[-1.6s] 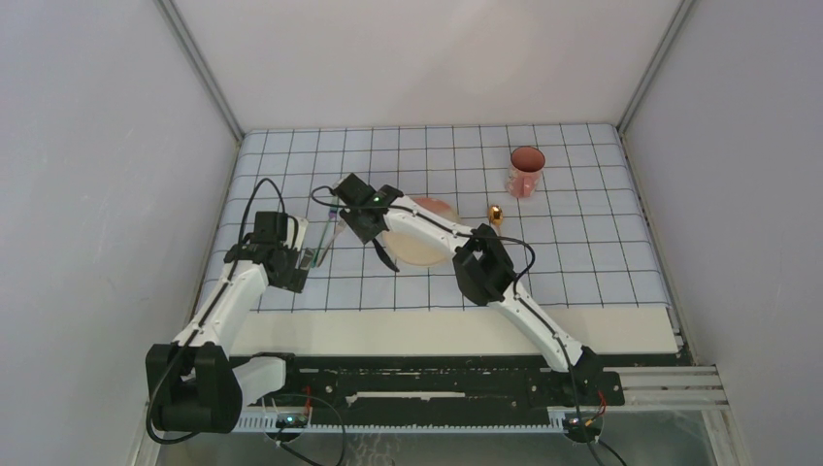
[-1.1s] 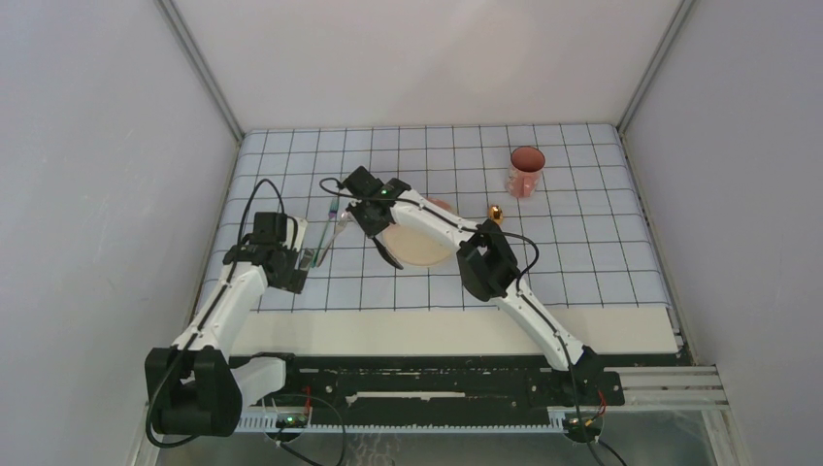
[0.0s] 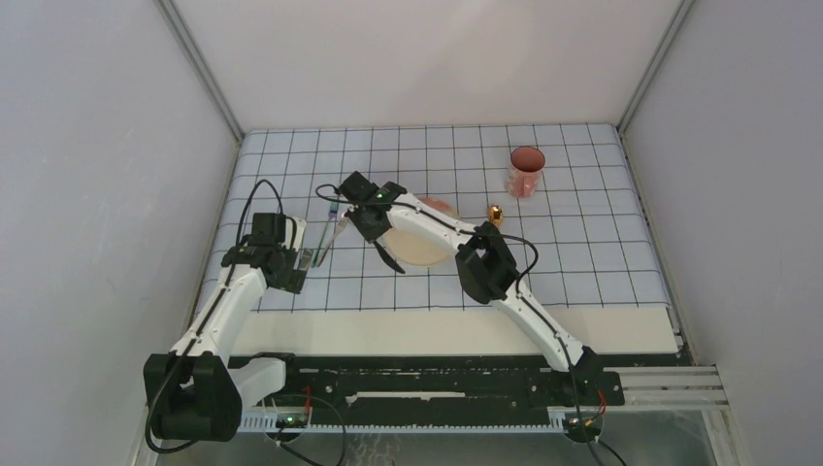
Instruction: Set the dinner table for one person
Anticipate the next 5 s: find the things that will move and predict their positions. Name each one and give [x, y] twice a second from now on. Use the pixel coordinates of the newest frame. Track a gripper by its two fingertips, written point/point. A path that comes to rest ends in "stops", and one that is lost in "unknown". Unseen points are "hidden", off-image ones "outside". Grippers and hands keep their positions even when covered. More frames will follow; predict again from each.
silver table knife: [378, 246] [378, 250] [407, 238] [437, 225] [466, 219] [488, 242] [496, 243] stops
robot's left gripper: [258, 276]/[292, 286] [259, 276]/[293, 286] [260, 276]/[293, 286] [260, 276]/[293, 286] [260, 277]/[294, 286] [261, 279]/[294, 288] [261, 280]/[294, 290] [261, 281]/[294, 290] [259, 275]/[293, 284] [256, 259]/[292, 267] [254, 255]/[291, 262]
robot's right gripper: [372, 238]/[372, 238] [371, 241]/[371, 241] [373, 226]/[373, 226] [412, 211]/[412, 211] [463, 205]/[463, 205] [484, 227]/[484, 227] [486, 219]/[486, 219] [488, 233]/[492, 231] [505, 246]/[510, 243] [499, 246]/[503, 242] [491, 244]/[495, 240]

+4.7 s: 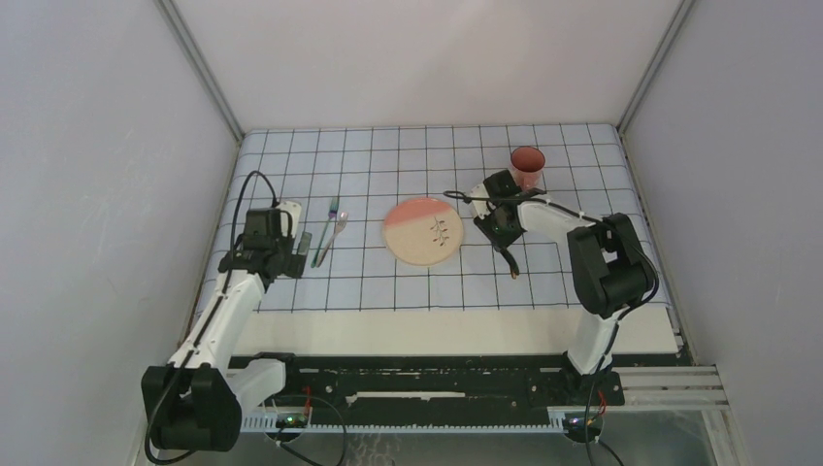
robot's right gripper: [497, 248]/[501, 244] [488, 242]/[493, 238] [495, 244]/[500, 239] [496, 243]/[498, 241] [494, 242]/[496, 241] [493, 215]/[493, 215] [491, 234]/[494, 232] [485, 247]/[490, 242] [482, 239]/[488, 234] stops

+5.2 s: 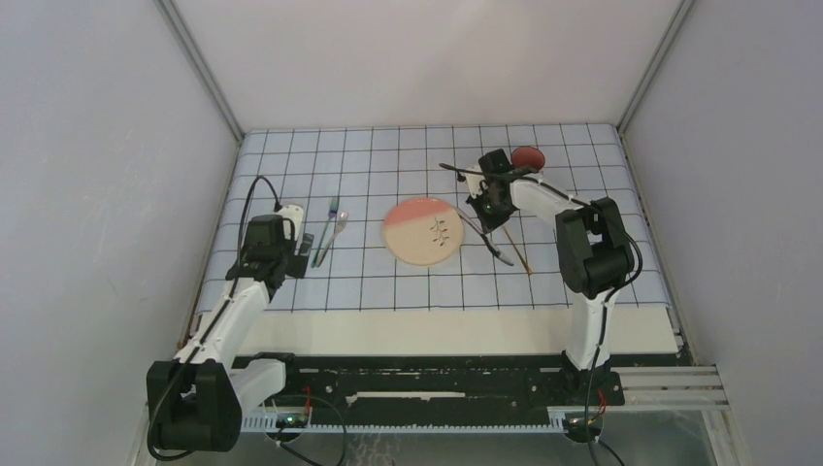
silver table knife: [486, 238] [486, 238] [485, 238] [486, 237] [486, 237] [485, 237] [484, 238] [484, 240] [483, 240] [476, 234] [471, 229]
robot's right gripper: [485, 232]/[485, 232] [483, 239]/[487, 236] [479, 236]/[485, 232] [483, 233]/[483, 233] [483, 228]/[483, 228] [482, 239]/[490, 235] [480, 245]/[489, 239] [490, 251]/[490, 251] [485, 257]/[492, 253] [484, 256]/[491, 252] [473, 244]/[480, 239]

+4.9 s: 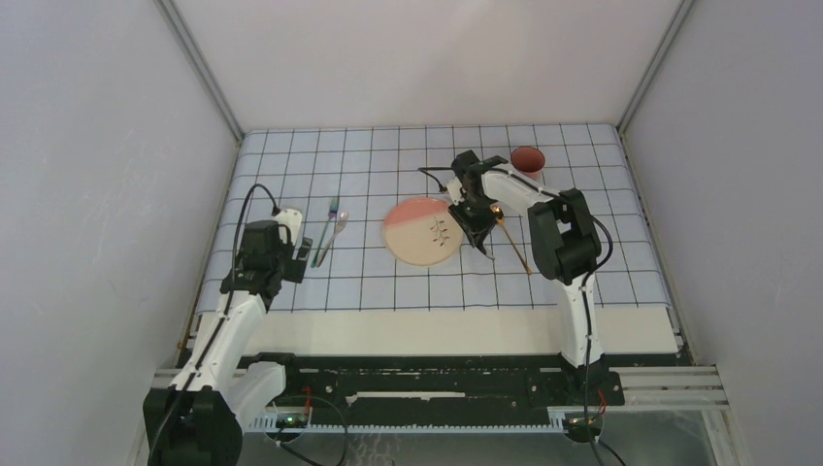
silver table knife: [471, 229] [471, 228] [472, 228] [472, 228] [472, 228] [472, 228] [474, 227] [476, 226] [481, 227] [488, 233] [490, 239]
robot's right gripper: [473, 245]/[480, 240] [476, 242]/[481, 238] [487, 245]/[487, 245] [487, 238]/[493, 234] [463, 213]/[469, 209] [459, 212]/[465, 208] [460, 215]/[465, 211] [466, 212]/[466, 212] [479, 207]/[479, 207] [484, 215]/[484, 215] [482, 220]/[482, 220]

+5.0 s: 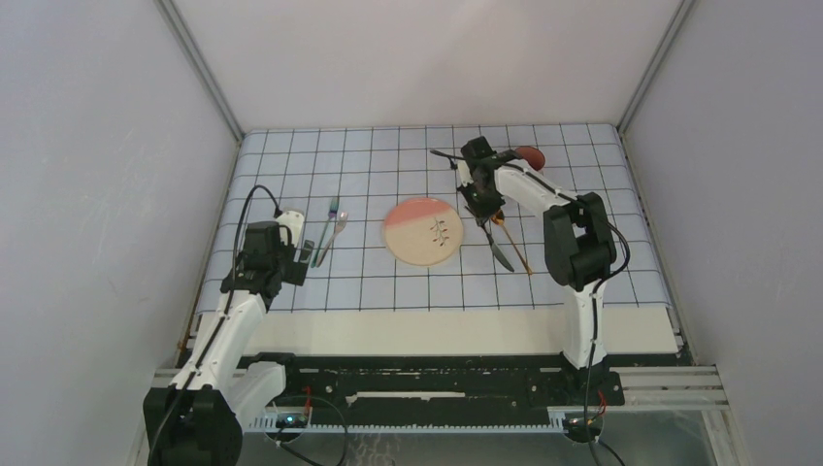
silver table knife: [490, 239] [495, 242] [489, 246] [481, 247] [464, 235] [450, 234] stops
robot's left gripper: [258, 259]/[295, 268] [258, 259]/[295, 268] [258, 259]/[295, 268] [257, 259]/[294, 268] [256, 259]/[293, 268] [255, 259]/[292, 269] [255, 259]/[292, 269] [255, 257]/[292, 267] [287, 258]/[316, 277] [331, 239]/[353, 267] [347, 207]/[372, 231]
robot's right gripper: [482, 222]/[482, 222] [482, 226]/[482, 226] [480, 231]/[480, 231] [463, 250]/[463, 250] [446, 235]/[446, 235] [435, 234]/[435, 234] [431, 232]/[431, 221] [436, 201]/[445, 193] [453, 216]/[465, 214] [457, 217]/[468, 215] [481, 252]/[481, 252]

